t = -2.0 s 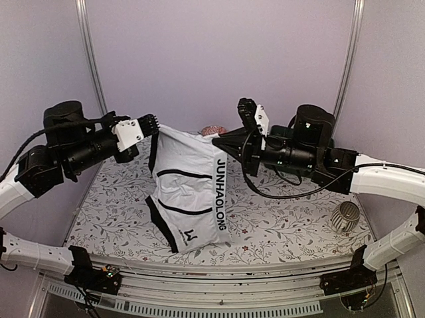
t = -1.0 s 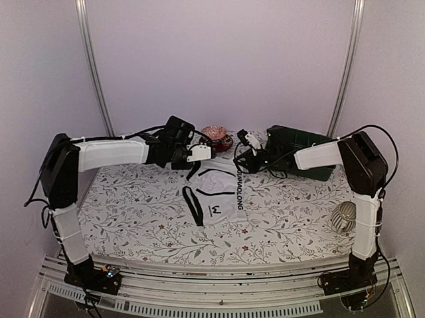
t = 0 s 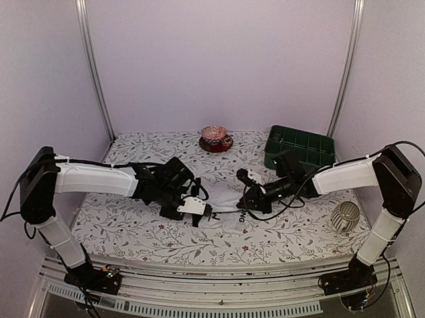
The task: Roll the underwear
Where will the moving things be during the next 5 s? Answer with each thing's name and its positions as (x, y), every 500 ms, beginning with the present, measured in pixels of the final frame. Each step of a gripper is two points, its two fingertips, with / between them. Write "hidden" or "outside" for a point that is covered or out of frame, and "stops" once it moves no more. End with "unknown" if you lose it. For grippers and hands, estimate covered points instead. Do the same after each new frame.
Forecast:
white underwear with black trim: (220, 207) (220, 211) (221, 214) (221, 215) (222, 215) (222, 215) (222, 216) (224, 217) stops
robot's left gripper: (186, 209)/(186, 210) (188, 219)/(188, 220) (189, 226)/(189, 227) (191, 225)/(188, 236) (195, 220)/(190, 241) (197, 220)/(193, 242) (197, 228)/(194, 238) (193, 233)/(193, 233) (189, 226)/(186, 237) (189, 209)/(186, 232) (192, 176)/(196, 197)
robot's right gripper: (238, 206)/(238, 205) (240, 214)/(240, 213) (241, 223)/(241, 222) (241, 235)/(242, 231) (243, 248)/(245, 236) (240, 246)/(244, 231) (240, 238)/(240, 237) (245, 240)/(245, 239) (245, 241)/(245, 241) (243, 248)/(246, 237) (231, 238)/(235, 223)

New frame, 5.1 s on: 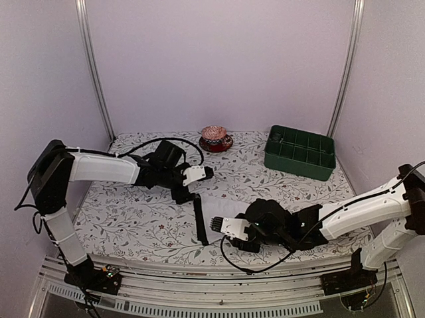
white underwear with black trim: (226, 219) (225, 219) (222, 219) (221, 218) (221, 218) (221, 218) (221, 218) (221, 220) (214, 235) (215, 238) (217, 240)
robot's left gripper: (194, 177)/(198, 198) (192, 184)/(196, 200) (189, 177)/(195, 198) (184, 158)/(193, 182) (190, 204)/(189, 232) (189, 221)/(180, 249) (198, 226)/(192, 238) (194, 235)/(194, 236) (183, 246)/(183, 247) (183, 240)/(183, 241) (190, 232)/(190, 232)
robot's right gripper: (227, 238)/(230, 224) (213, 235)/(213, 234) (205, 244)/(206, 238) (217, 228)/(222, 214) (232, 254)/(239, 240) (239, 253)/(248, 237) (238, 251)/(245, 235) (240, 242)/(240, 241) (234, 257)/(235, 257) (237, 260)/(237, 260) (241, 250)/(241, 250)

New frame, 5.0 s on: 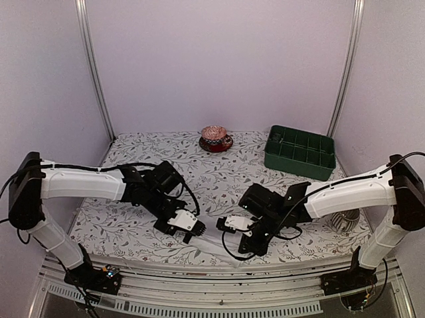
white underwear with black trim: (216, 240) (218, 238) (218, 234) stops
robot's left gripper: (190, 232)/(190, 232) (195, 225)/(195, 226) (198, 221)/(197, 223) (201, 193)/(197, 214) (202, 204)/(200, 210) (199, 217)/(195, 228) (199, 216)/(195, 225) (198, 221)/(195, 229) (197, 226)/(197, 227) (197, 219)/(197, 219) (197, 217)/(196, 221)
robot's right gripper: (240, 251)/(240, 250) (244, 243)/(244, 243) (246, 241)/(249, 234) (250, 231)/(255, 222) (228, 212)/(233, 205) (218, 210)/(218, 209) (218, 214)/(218, 214) (217, 220)/(217, 219) stops

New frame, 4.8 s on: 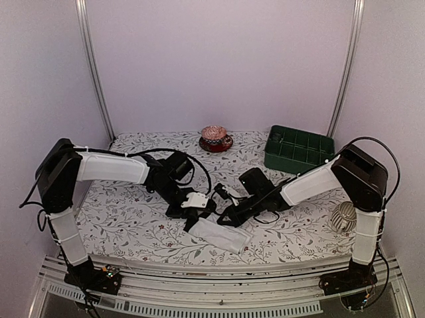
robot's left gripper: (196, 218)/(196, 218) (198, 219)/(197, 220) (198, 215)/(198, 216) (202, 210)/(202, 211) (206, 209)/(206, 213) (209, 205)/(209, 211) (207, 200)/(208, 212) (206, 199)/(208, 212) (205, 199)/(207, 213) (208, 198)/(210, 213) (208, 193)/(211, 209)
robot's right gripper: (219, 222)/(219, 222) (219, 222)/(219, 222) (219, 222)/(219, 222) (219, 221)/(220, 221) (219, 221)/(220, 221) (224, 213)/(228, 209) (220, 218)/(222, 216) (217, 217)/(219, 216) (216, 220)/(218, 219) (223, 220)/(224, 219) (222, 235)/(222, 234)

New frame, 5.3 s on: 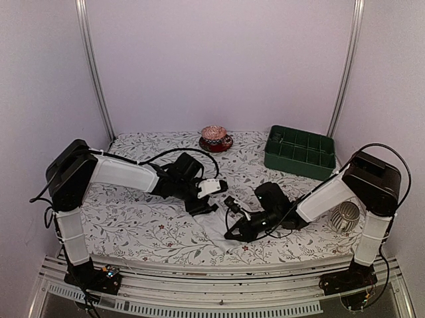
white underwear with black trim: (219, 227) (220, 226) (220, 226) (220, 226) (220, 226) (221, 225) (221, 225) (221, 225) (221, 225) (221, 222) (214, 200)
robot's left gripper: (206, 193)/(210, 209) (197, 180)/(205, 203) (188, 176)/(196, 200) (193, 186)/(199, 210) (195, 188)/(200, 212) (196, 186)/(201, 210) (195, 184)/(200, 208) (186, 166)/(194, 189) (174, 169)/(185, 191) stops
robot's right gripper: (225, 238)/(225, 237) (228, 237)/(228, 237) (221, 222)/(224, 219) (216, 246)/(217, 244) (224, 245)/(225, 244) (223, 246)/(223, 246) (224, 246)/(225, 245) (220, 235)/(232, 220) (229, 253)/(249, 233) (236, 244)/(259, 228) (246, 207)/(269, 196)

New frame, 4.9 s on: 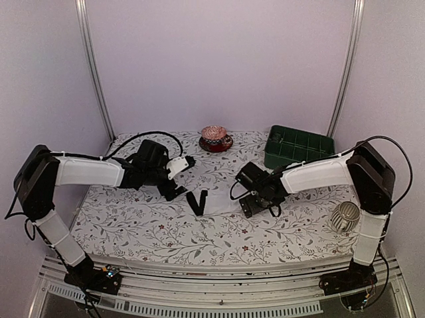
white underwear with black trim: (216, 202) (204, 192) (205, 190) (208, 190) (210, 191) (210, 191) (209, 196) (209, 200) (210, 202) stops
robot's left gripper: (174, 168)/(185, 190) (164, 162)/(177, 182) (168, 173)/(178, 194) (193, 192)/(196, 217) (177, 180)/(184, 203) (176, 178)/(184, 200) (177, 183)/(180, 209) (180, 211)/(176, 234) (189, 216)/(184, 234) (195, 210)/(191, 222) (197, 217)/(196, 219)
robot's right gripper: (247, 209)/(271, 199) (224, 180)/(245, 170) (227, 187)/(250, 171) (232, 222)/(245, 195) (213, 232)/(219, 205) (203, 216)/(206, 202) (200, 218)/(200, 218) (199, 221)/(199, 220) (202, 219)/(202, 219) stops

